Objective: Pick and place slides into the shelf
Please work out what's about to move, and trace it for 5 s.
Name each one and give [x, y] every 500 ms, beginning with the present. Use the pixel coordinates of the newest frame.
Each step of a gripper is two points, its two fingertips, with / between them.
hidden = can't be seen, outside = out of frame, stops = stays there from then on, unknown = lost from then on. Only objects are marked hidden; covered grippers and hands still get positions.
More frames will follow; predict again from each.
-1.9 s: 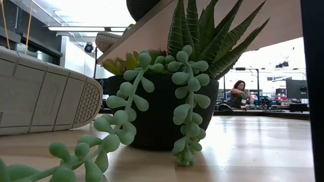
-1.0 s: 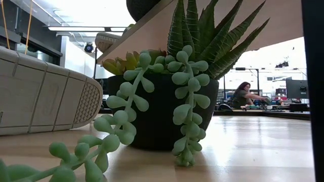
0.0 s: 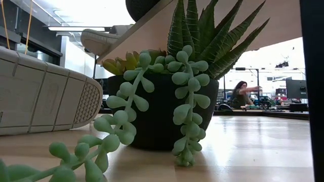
left gripper: outside outside outside [99, 13]/[112, 13] [101, 27]/[114, 20] [103, 33]/[113, 25] [105, 35]/[110, 32] [107, 36]/[110, 34] [98, 34]/[101, 33] [91, 33]/[95, 32] [91, 29]/[95, 28]

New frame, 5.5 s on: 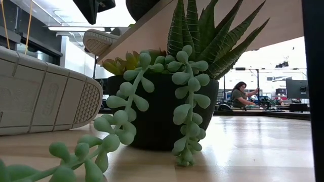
left gripper: [92, 25]/[95, 24] [91, 25]/[94, 24] [94, 11]/[97, 11] outside [112, 12]/[115, 12] [110, 20]/[114, 20] [101, 30]/[104, 29] [101, 33]/[105, 32] [104, 34]/[108, 33] [108, 35]/[111, 34] outside

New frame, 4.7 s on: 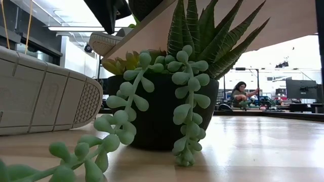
white slide sandal: [34, 93] [34, 93] [34, 93] [34, 93] [34, 93] [34, 93] [35, 92] [35, 92] [36, 92] [32, 87] [28, 82]
left gripper: [109, 35]/[113, 34] outside outside [3, 22]/[18, 21] [4, 33]/[21, 29] [7, 52]/[26, 41] [8, 62]/[28, 51] [9, 69]/[28, 60] [10, 77]/[29, 69] [10, 77]/[27, 70] [10, 74]/[24, 69]

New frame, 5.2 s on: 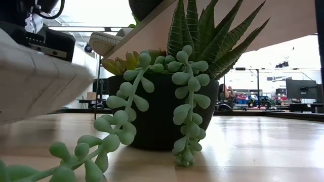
white slide sandal: [120, 44] [120, 44] [120, 44] [122, 44] [124, 46] [127, 47] stops
white slide sandal: [26, 80] [19, 80] [21, 56] [26, 32] [29, 16] [33, 0] hidden [74, 0] [80, 4] [88, 9] [88, 10]
left gripper: [10, 73]/[23, 68] [5, 72]/[17, 67] [9, 48]/[21, 43] [13, 29]/[24, 25] outside outside outside outside outside outside outside

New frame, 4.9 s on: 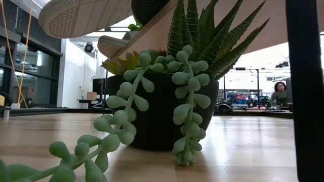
white slide sandal: [127, 47] [127, 47] [127, 47] [127, 47] [127, 47] [127, 47] [127, 47] [120, 46] [116, 45] stops
wooden shelf with black legs: [220, 50] [220, 50] [220, 50] [220, 50] [220, 50] [220, 50] [220, 50] [214, 49] [209, 49] stops
dark woven planter: [153, 6] [153, 6] [153, 6] [153, 6] [153, 6] [153, 6] [153, 6] [146, 5] [141, 4] stops

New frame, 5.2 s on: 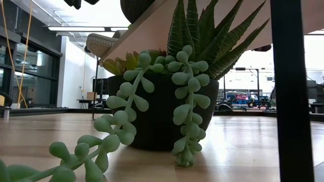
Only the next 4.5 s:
wooden shelf with black legs: [210, 49] [210, 49] [209, 48] [209, 48] [209, 48] [205, 48] stops
dark woven planter: [142, 4] [141, 4] [140, 3] [139, 3] [137, 3] [129, 3] stops
left gripper: [70, 6]/[78, 9] [73, 16]/[81, 19] [76, 26]/[83, 29] [78, 36]/[86, 38] [86, 39]/[91, 40] [87, 39]/[90, 39] [87, 39]/[91, 39] [88, 39]/[92, 39] [89, 39]/[92, 39] [86, 40]/[89, 40]
right gripper: [185, 31]/[190, 34] [182, 32]/[187, 35] [180, 32]/[185, 35] [177, 33]/[182, 36] [173, 33]/[178, 36] [161, 33]/[166, 36] [158, 33]/[164, 36] [159, 32]/[166, 37] [159, 31]/[168, 37] [177, 26]/[186, 32]

